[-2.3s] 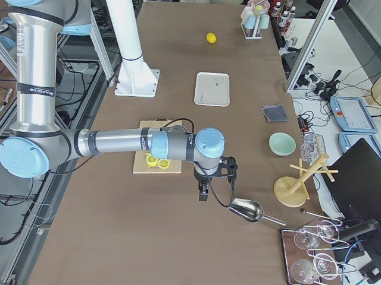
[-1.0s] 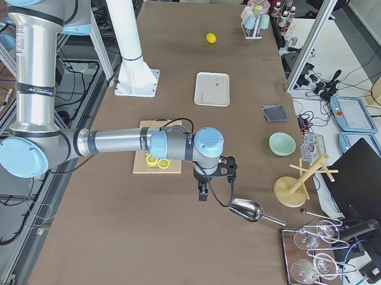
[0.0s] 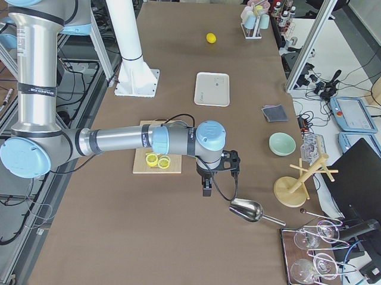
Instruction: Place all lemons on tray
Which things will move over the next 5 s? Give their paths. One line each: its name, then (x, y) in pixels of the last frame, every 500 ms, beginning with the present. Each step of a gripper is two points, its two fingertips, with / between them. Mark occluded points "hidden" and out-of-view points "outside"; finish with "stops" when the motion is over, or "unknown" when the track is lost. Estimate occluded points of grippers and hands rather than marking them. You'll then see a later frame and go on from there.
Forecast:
green lemon: hidden hidden (197, 153) (197, 153) (197, 153) (197, 153) (197, 153) (198, 151) (201, 146) (203, 141) (208, 131)
robot's left gripper: outside outside outside/(217, 1) outside/(218, 3) (221, 2)/(219, 6) (222, 7)/(220, 11) (222, 8)/(220, 12) (221, 12)/(218, 16) (220, 18)/(216, 22) (221, 23)/(216, 27) (218, 32)/(211, 36)
robot's right gripper: (205, 172)/(205, 193) (208, 160)/(211, 181) (209, 146)/(213, 165) (208, 141)/(212, 158) (207, 141)/(210, 157) (202, 144)/(205, 159) (198, 143)/(202, 157) (196, 146)/(199, 160) (196, 148)/(198, 157) (202, 140)/(205, 149) (210, 122)/(212, 131)

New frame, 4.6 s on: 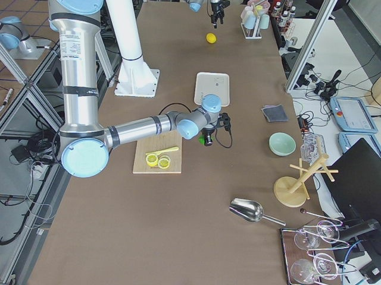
yellow lemon: (211, 38) (211, 38) (211, 38) (211, 38) (214, 42) (218, 46) hidden hidden hidden hidden hidden
green lemon: (204, 140) (210, 127) (214, 114) (217, 100) (218, 94) (218, 89) (214, 93) stops
robot's left gripper: (221, 26)/(215, 30) (217, 34)/(210, 37) (215, 37)/(208, 40) (213, 40)/(208, 42) (216, 43)/(213, 44) (219, 52)/(218, 53) (216, 65)/(215, 67) (214, 71)/(214, 73) (213, 76)/(213, 79) (213, 78)/(212, 82) (218, 71)/(217, 76)
robot's right gripper: (204, 135)/(206, 144) (212, 118)/(214, 127) (216, 105)/(217, 113) (217, 96)/(218, 105) (216, 88)/(217, 97) (217, 85)/(218, 93) (214, 90)/(215, 97) (213, 92)/(214, 99) (218, 82)/(219, 94) (223, 78)/(224, 91) (228, 93)/(230, 106)

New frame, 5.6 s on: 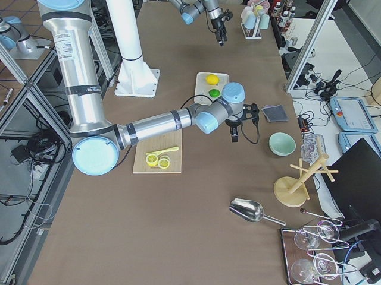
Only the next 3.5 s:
robot's left gripper: (225, 47)/(221, 52) (228, 22)/(226, 27) outside/(221, 5) outside stops
robot's right gripper: (232, 122)/(234, 138) (231, 153)/(235, 171) (224, 179)/(229, 199) (217, 190)/(220, 213) (216, 187)/(219, 210) (219, 175)/(221, 196) (217, 176)/(219, 197) (217, 177)/(218, 198)

